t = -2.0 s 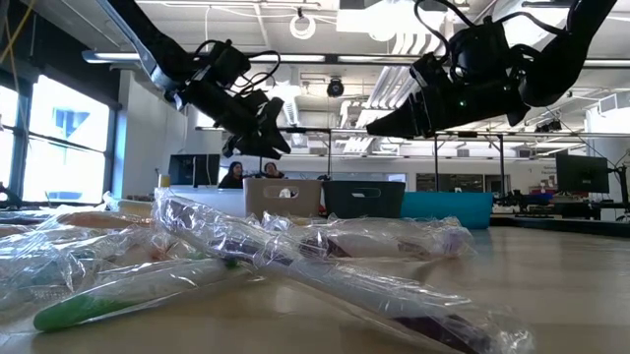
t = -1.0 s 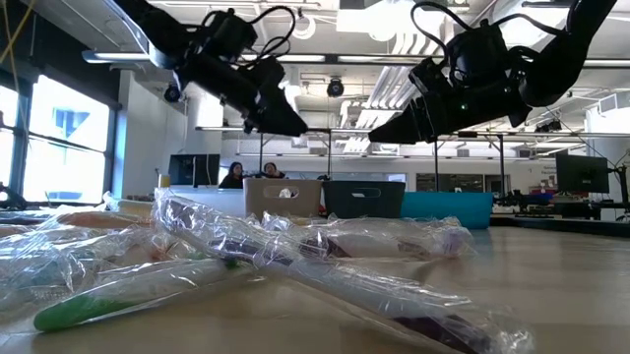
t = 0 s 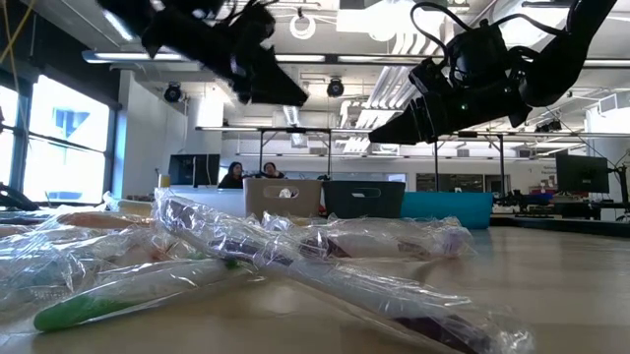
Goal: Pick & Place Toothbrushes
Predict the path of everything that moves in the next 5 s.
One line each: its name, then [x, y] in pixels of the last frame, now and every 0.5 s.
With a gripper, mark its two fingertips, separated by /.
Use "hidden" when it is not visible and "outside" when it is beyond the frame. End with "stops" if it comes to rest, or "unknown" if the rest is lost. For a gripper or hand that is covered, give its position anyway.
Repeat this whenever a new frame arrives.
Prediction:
robot's left gripper: [303, 104]/[307, 99] [240, 108]/[240, 97] [219, 123]/[218, 112] [199, 109]/[195, 81] [176, 109]/[173, 81] [139, 109]/[134, 84] [69, 170]/[56, 160] [71, 197]/[57, 199] [64, 217]/[51, 222] [77, 218]/[66, 223] [85, 217]/[76, 221]

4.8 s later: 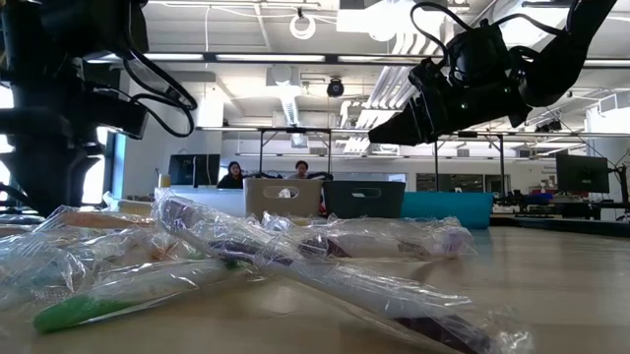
wrapped dark and white toothbrush: [41, 220] [41, 220] [41, 221] [43, 218] [46, 215] [52, 200] [78, 143] [123, 101] [155, 94] [180, 110] [204, 126]
robot's left gripper: [73, 219]/[62, 223] [81, 218]/[71, 222] [97, 209]/[88, 217] [86, 226]/[74, 236] [80, 229]/[72, 235] [109, 208]/[108, 209] [140, 136]/[139, 136] [185, 79]/[185, 79] [209, 97]/[209, 98] [236, 115]/[237, 115] [238, 117]/[239, 117]

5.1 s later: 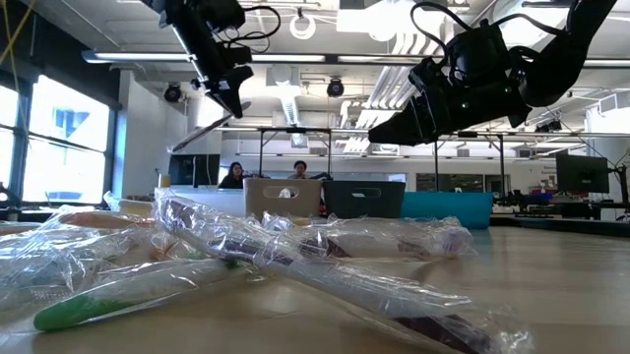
wrapped dark and white toothbrush: [209, 129] [205, 130] [201, 131] [204, 149] [209, 172] [207, 195] hidden hidden hidden hidden hidden
robot's left gripper: [237, 117]/[238, 117] [227, 119]/[228, 119] [227, 119]/[229, 119] [230, 132]/[232, 132] [235, 164]/[236, 164] [235, 184]/[236, 185] [233, 198]/[234, 199] [233, 197]/[237, 198] [229, 197]/[237, 200] [231, 174]/[239, 176] [226, 149]/[233, 151]

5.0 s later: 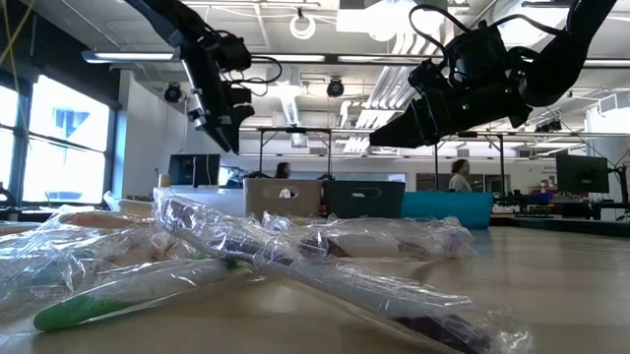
robot's left gripper: [226, 149]/[233, 151] [226, 147]/[234, 148] [244, 143]/[252, 142] [271, 135]/[275, 134] [246, 133]/[245, 130] [228, 116]/[225, 114] [204, 117]/[199, 117] [184, 96]/[179, 93] [183, 100]/[178, 98] stops
robot's right gripper: [370, 138]/[371, 143] [370, 138]/[371, 143] [370, 138]/[371, 142] [372, 142]/[372, 147] [372, 141]/[372, 146] [371, 138]/[370, 147] [365, 131]/[367, 139] [359, 99]/[363, 110] [329, 72]/[333, 83] [346, 26]/[335, 50] [409, 44]/[387, 74]

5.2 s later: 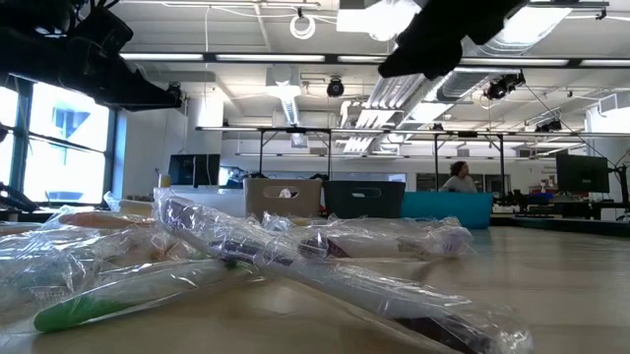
wrapped purple and white toothbrush: [360, 243] [360, 243] [360, 243] [360, 243] [360, 243] [359, 242] [352, 238] [356, 181] [363, 111] [370, 40] [384, 23]
robot's right gripper: [396, 44]/[380, 70] [363, 39]/[350, 63] [402, 145]/[374, 156] [418, 170]/[391, 179] [440, 207]/[411, 211] [459, 259]/[427, 255] [456, 261]/[438, 259] [460, 258]/[458, 257] [453, 185]/[453, 185] [412, 69]/[412, 69] [411, 32]/[411, 33]

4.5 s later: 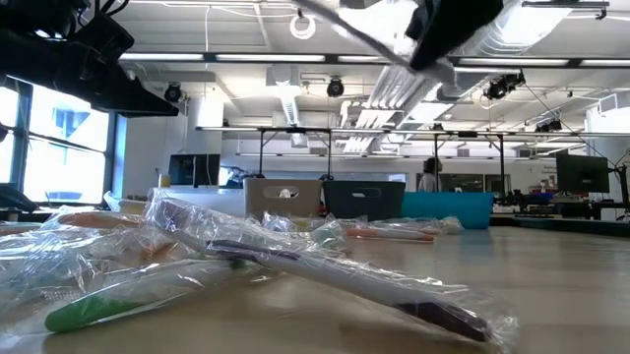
wrapped purple and white toothbrush: [370, 40] [384, 23] [347, 51] [316, 72] [320, 88] [325, 81] [326, 63] [319, 81] [317, 90] [314, 100] [313, 106]
robot's left gripper: [178, 113]/[173, 110] [178, 114]/[173, 110] [177, 115]/[173, 109] [178, 116]/[175, 106] [178, 116]/[175, 107] [183, 117]/[179, 108] [210, 84]/[204, 73] [237, 85]/[232, 73] [270, 84]/[267, 73] [309, 85]/[309, 73] [314, 92]/[315, 80]
robot's right gripper: [412, 69]/[412, 69] [411, 32]/[411, 33] [380, 79]/[380, 80] [350, 106]/[350, 106] [356, 115]/[356, 116] [334, 100]/[334, 100] [337, 95]/[336, 95] [327, 120]/[326, 120] [324, 135]/[324, 136] [325, 137]/[325, 137] [325, 142]/[325, 142]

